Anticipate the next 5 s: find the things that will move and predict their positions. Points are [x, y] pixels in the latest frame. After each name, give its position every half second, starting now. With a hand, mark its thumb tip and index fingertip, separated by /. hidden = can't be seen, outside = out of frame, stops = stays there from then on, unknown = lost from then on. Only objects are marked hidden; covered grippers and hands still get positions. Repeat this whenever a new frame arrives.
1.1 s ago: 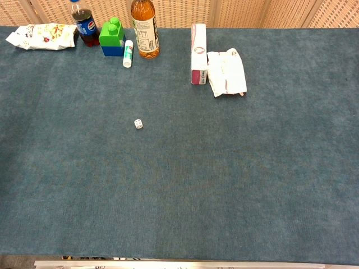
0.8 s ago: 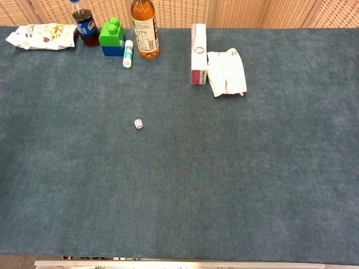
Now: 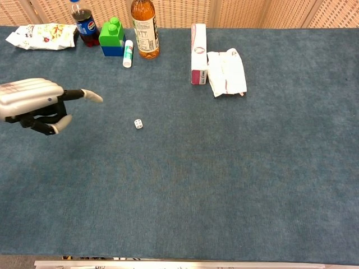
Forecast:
small white die: [139, 124] [139, 124] [139, 124] [139, 124] [130, 128] [127, 132] [127, 131] [126, 132] [123, 134] stops
five-fingered robot hand: [70, 117]/[102, 100] [114, 124]/[141, 119] [124, 120]/[148, 116] [123, 124]/[145, 120] [111, 128]/[134, 124] [105, 130]/[129, 128] [112, 126]/[135, 123] [109, 130]/[132, 127] [101, 131]/[125, 126] [71, 116]/[92, 95] [36, 96]/[48, 54]

